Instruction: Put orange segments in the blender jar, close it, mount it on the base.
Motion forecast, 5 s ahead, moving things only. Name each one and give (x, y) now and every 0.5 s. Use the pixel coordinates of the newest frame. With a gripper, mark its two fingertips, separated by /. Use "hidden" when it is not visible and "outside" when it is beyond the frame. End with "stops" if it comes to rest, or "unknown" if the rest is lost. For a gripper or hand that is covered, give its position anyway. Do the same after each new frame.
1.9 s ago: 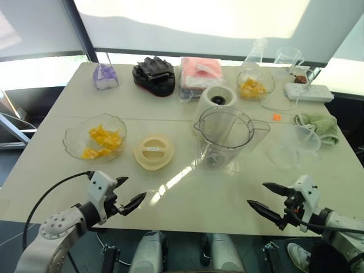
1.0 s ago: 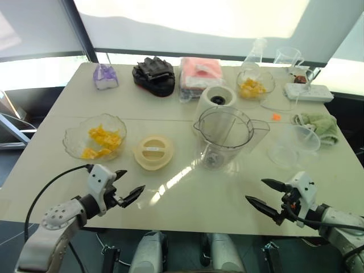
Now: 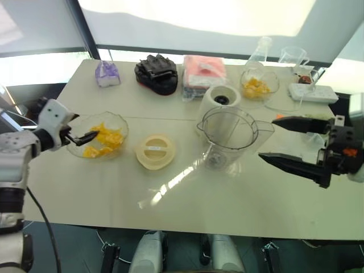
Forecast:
orange segment: (111, 140) (111, 140) (111, 140) (111, 140) (108, 130) (103, 114) (136, 75) (213, 97) (219, 150) (216, 161) (214, 159)
clear blender jar: (228, 139) (228, 139) (228, 139) (228, 139) (228, 139) (228, 139) (231, 139) (225, 138) (223, 138) stops
left gripper: (100, 131)/(80, 115) (106, 139)/(94, 127) (112, 140)/(101, 129) (118, 140)/(109, 132) (114, 131)/(109, 126) (106, 116)/(103, 112) (138, 79)/(135, 74) (212, 101)/(211, 96) (228, 118)/(227, 103) (222, 71)/(218, 53) (212, 139)/(209, 118)
right gripper: (258, 154)/(271, 122) (246, 148)/(262, 117) (245, 151)/(262, 120) (244, 155)/(262, 124) (241, 162)/(258, 133) (237, 173)/(252, 146) (243, 179)/(258, 156) (252, 179)/(271, 160) (254, 175)/(276, 158) (273, 164)/(300, 155) (309, 165)/(336, 166)

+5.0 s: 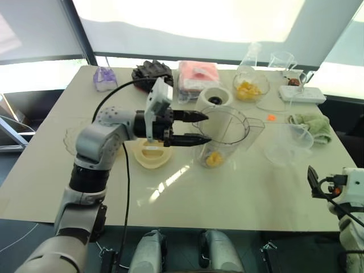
clear plastic measuring cup: (289, 144) (287, 142) (284, 140) (285, 140) (303, 125) (300, 73) (263, 76) (249, 95) (247, 98) (248, 97) (249, 93)
left gripper: (212, 139)/(209, 118) (208, 138)/(204, 117) (205, 136)/(199, 116) (203, 135)/(197, 116) (193, 134)/(187, 116) (185, 130)/(179, 112) (181, 130)/(175, 113) stops
right gripper: (309, 165)/(336, 166) (303, 158)/(327, 159) (296, 151)/(318, 153) (300, 146)/(309, 145) (326, 129)/(331, 128) (329, 67)/(334, 64) (290, 61)/(294, 56) (271, 71)/(275, 66) (263, 71)/(266, 66) (259, 69)/(262, 64) (261, 64)/(264, 59)

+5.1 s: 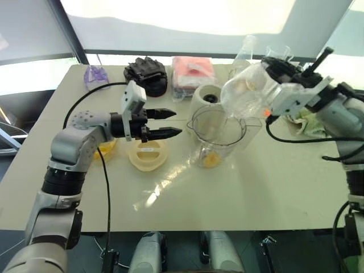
clear plastic measuring cup: (249, 92) (269, 84) (313, 118) (298, 149) (290, 147) (292, 151) (292, 151) (297, 154) stops
clear blender jar: (218, 137) (218, 137) (218, 137) (218, 137) (218, 137) (218, 137) (218, 137) (224, 138) stops
left gripper: (183, 131)/(177, 113) (186, 126)/(180, 109) (195, 127)/(191, 108) (193, 138)/(189, 119) (192, 139)/(188, 121) (193, 139)/(188, 121) (168, 136)/(162, 121) (153, 141)/(151, 126) (154, 152)/(156, 136) (156, 157)/(158, 144) (161, 154)/(161, 146)
right gripper: (262, 63)/(264, 57) (295, 76)/(300, 72) (336, 126)/(341, 124) (313, 156)/(322, 154) (305, 154)/(326, 155) (304, 164)/(330, 167) (322, 181)/(357, 187) (308, 185)/(332, 181) (293, 179)/(316, 170) (268, 169)/(291, 161) (265, 167)/(289, 160)

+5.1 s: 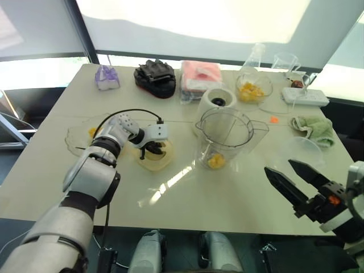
clear plastic measuring cup: (299, 156) (299, 156) (299, 156) (299, 156) (299, 156) (299, 156) (299, 156) (299, 156) (300, 158) (302, 160) (303, 162)
beige blender lid: (155, 153) (161, 106) (222, 75) (232, 111) (227, 126) (225, 129) (224, 129) (224, 130) (228, 130) (232, 130) (234, 130)
left gripper: (162, 153)/(162, 146) (170, 109)/(169, 99) (233, 76)/(233, 60) (242, 114)/(243, 102) (236, 129)/(238, 119) (235, 132)/(236, 122) (233, 132)/(234, 122) (234, 133)/(235, 123) (238, 131)/(237, 122) (242, 129)/(239, 120) (244, 129)/(241, 121)
right gripper: (264, 167)/(288, 160) (258, 167)/(279, 162) (251, 169)/(271, 163) (250, 163)/(272, 160) (247, 155)/(271, 153) (243, 147)/(268, 144) (241, 144)/(260, 137) (246, 142)/(253, 137) (249, 142)/(256, 139) (252, 143)/(259, 140) (254, 144)/(261, 142)

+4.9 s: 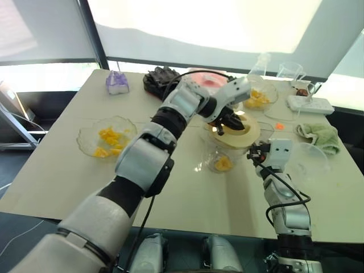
orange segment: (222, 164) (221, 165) (221, 165) (221, 165) (221, 164) (221, 163) (229, 161) (258, 131) (248, 91) (230, 88) (227, 97)
beige blender lid: (234, 130) (233, 133) (231, 133) (229, 133) (228, 130) (229, 128) (246, 123) (276, 80) (268, 24) (244, 27) (237, 41)
clear blender jar: (231, 143) (230, 145) (229, 145) (228, 145) (227, 142) (227, 141) (241, 139) (271, 101) (259, 57) (239, 59) (233, 71)
left gripper: (244, 129)/(241, 120) (244, 133)/(242, 123) (242, 134)/(242, 115) (242, 132)/(239, 112) (229, 112)/(222, 93) (211, 90)/(201, 70) (189, 118)/(173, 109) (192, 130)/(177, 118) (197, 130)/(181, 117) stops
right gripper: (254, 143)/(261, 141) (253, 147)/(261, 144) (252, 147)/(260, 144) (251, 145)/(259, 141) (251, 143)/(259, 138) (251, 143)/(259, 138) (264, 145)/(271, 141) (304, 106)/(313, 99) (287, 59)/(296, 53) (265, 58)/(272, 53) (258, 67)/(264, 63)

